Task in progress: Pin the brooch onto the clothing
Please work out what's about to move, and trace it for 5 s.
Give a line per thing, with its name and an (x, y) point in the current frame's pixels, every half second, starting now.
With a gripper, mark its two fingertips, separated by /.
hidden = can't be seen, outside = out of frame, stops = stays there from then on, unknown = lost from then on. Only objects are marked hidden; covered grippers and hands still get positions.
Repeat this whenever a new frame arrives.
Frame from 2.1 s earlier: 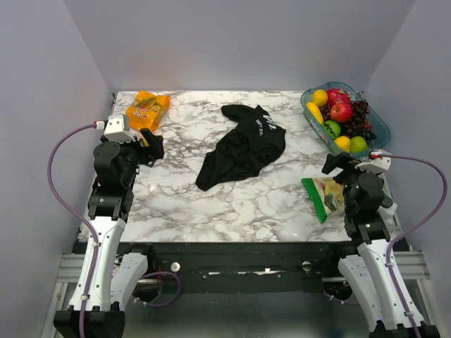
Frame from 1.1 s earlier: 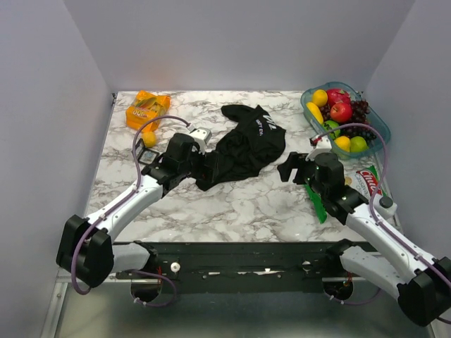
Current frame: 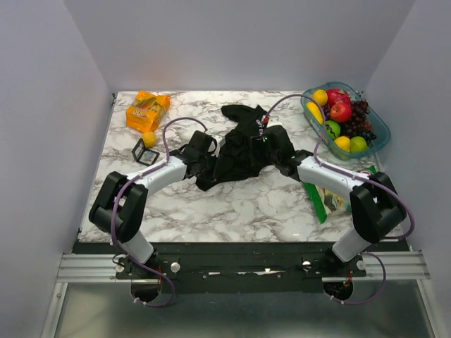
black printed T-shirt: (245, 148) (245, 148) (245, 148) (246, 149) (250, 154) (255, 159) (258, 160) (253, 161) (249, 183) stops
robot's left gripper: (217, 179)/(217, 179) (215, 176)/(215, 176) (215, 176)/(215, 176) (201, 169)/(201, 169) (184, 145)/(201, 150) (205, 167)/(221, 172) (221, 181)/(221, 181) (172, 149)/(173, 149) (196, 165)/(214, 169) (255, 163)/(266, 167) (256, 166)/(266, 170)
robot's right gripper: (253, 156)/(269, 153) (255, 156)/(271, 155) (260, 156)/(270, 156) (268, 146)/(268, 146) (297, 110)/(297, 110) (306, 124)/(306, 124) (313, 126)/(313, 126) (339, 128)/(339, 128) (323, 167)/(323, 167) (320, 170)/(320, 170) (320, 170)/(320, 170)

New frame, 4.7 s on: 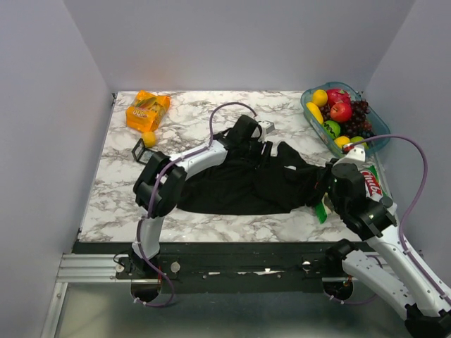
black printed T-shirt: (249, 183) (249, 183) (249, 183) (246, 180) (240, 178) (241, 182) (241, 182) (241, 182) (241, 182) (240, 181) (239, 179)
robot's left gripper: (260, 164)/(270, 168) (257, 164)/(266, 169) (262, 168)/(267, 171) (262, 159)/(262, 159) (226, 152)/(226, 152) (219, 180)/(222, 181) (213, 177)/(221, 180) (215, 177)/(220, 179) (215, 181)/(219, 182) (213, 176)/(213, 176) (184, 149)/(184, 149)
robot's right gripper: (320, 170)/(320, 170) (319, 170)/(319, 170) (318, 172)/(318, 172) (318, 172)/(318, 172) (308, 170)/(308, 170) (302, 177)/(302, 177) (302, 178)/(302, 178) (301, 178)/(301, 178) (301, 178)/(301, 178) (302, 177)/(302, 177) (296, 165)/(296, 165)

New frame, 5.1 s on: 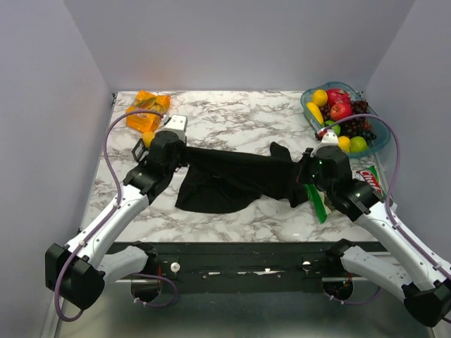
black printed T-shirt: (238, 178) (218, 179) (214, 182) (213, 182) (213, 182) (215, 194) (226, 203) (238, 201) (248, 205) (257, 209) (258, 210)
robot's left gripper: (181, 148)/(181, 148) (135, 146)/(135, 146) (133, 155)/(135, 155) (177, 160)/(198, 167) (205, 196)/(221, 205) (212, 212)/(229, 219) (250, 226)/(267, 232) (243, 178)/(264, 185) (219, 208)/(238, 213) (249, 213)/(268, 222) (236, 156)/(256, 160)
robot's right gripper: (293, 166)/(293, 166) (237, 180)/(238, 180) (240, 195)/(259, 188) (247, 206)/(263, 203) (253, 206)/(264, 205) (268, 199)/(268, 199) (262, 155)/(262, 155) (260, 142)/(278, 141) (273, 186)/(291, 187) (281, 195)/(298, 199) (283, 194)/(300, 198)

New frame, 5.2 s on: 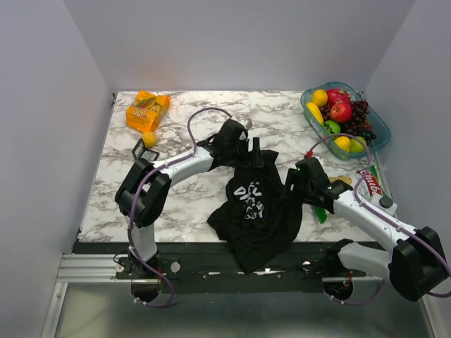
black printed T-shirt: (258, 210) (258, 210) (257, 210) (249, 208) (249, 208) (247, 204) (244, 196) (248, 157) (250, 132) (254, 143) (235, 156)
robot's left gripper: (245, 163)/(263, 164) (259, 161)/(269, 160) (253, 161)/(253, 161) (228, 164)/(228, 164) (226, 166)/(226, 166) (227, 164)/(227, 164) (224, 138)/(224, 138) (210, 76)/(210, 76) (180, 55)/(180, 55) (191, 38)/(191, 38) (194, 77)/(215, 83)
robot's right gripper: (283, 193)/(300, 197) (285, 195)/(302, 199) (285, 196)/(302, 201) (275, 184)/(292, 187) (272, 185)/(285, 187) (273, 189)/(278, 190) (277, 160)/(277, 160) (300, 98)/(300, 98) (353, 87)/(353, 87) (346, 61)/(346, 61) (271, 80)/(290, 78)

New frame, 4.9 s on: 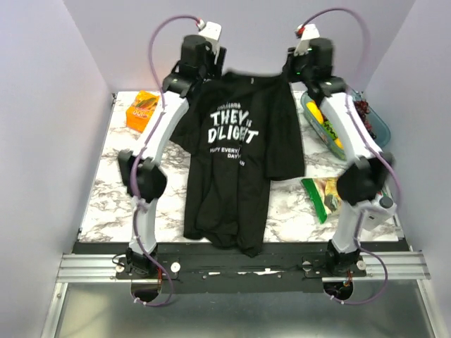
black printed T-shirt: (236, 152) (230, 169) (228, 168) stops
robot's left gripper: (195, 59)/(215, 65) (190, 107)/(212, 110) (205, 175)/(225, 179) (209, 193)/(228, 195) (210, 193)/(229, 195) (207, 201)/(225, 202) (202, 201)/(220, 202) (201, 198)/(220, 199) (193, 184)/(213, 184) (184, 178)/(205, 179) (182, 177)/(203, 179)
robot's right gripper: (282, 69)/(289, 68) (273, 116)/(293, 116) (288, 160)/(303, 161) (292, 171)/(304, 172) (298, 176)/(298, 176) (311, 155)/(311, 155) (329, 147)/(329, 147) (322, 141)/(338, 140) (280, 170)/(297, 169) (267, 212)/(277, 212) (267, 210)/(274, 210)

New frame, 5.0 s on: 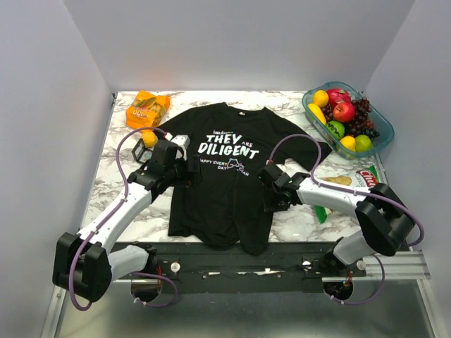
black printed T-shirt: (231, 165) (237, 165) (240, 165) (240, 165) (240, 165) (240, 165) (240, 165) (240, 167) (240, 173) stops
robot's left gripper: (182, 177)/(203, 179) (181, 178)/(201, 179) (184, 201)/(206, 200) (176, 215)/(197, 209) (181, 222)/(197, 218) (191, 220)/(197, 218) (191, 220)/(191, 220) (182, 214)/(182, 214) (168, 217)/(183, 206) (191, 212)/(209, 212) (199, 222)/(212, 224)
robot's right gripper: (267, 210)/(273, 209) (282, 199)/(282, 199) (286, 190)/(299, 191) (262, 220)/(276, 218) (266, 229)/(281, 227) (271, 230)/(283, 229) (283, 226)/(283, 226) (298, 231)/(298, 231) (290, 236)/(307, 235) (266, 224)/(281, 222) (262, 224)/(277, 222)

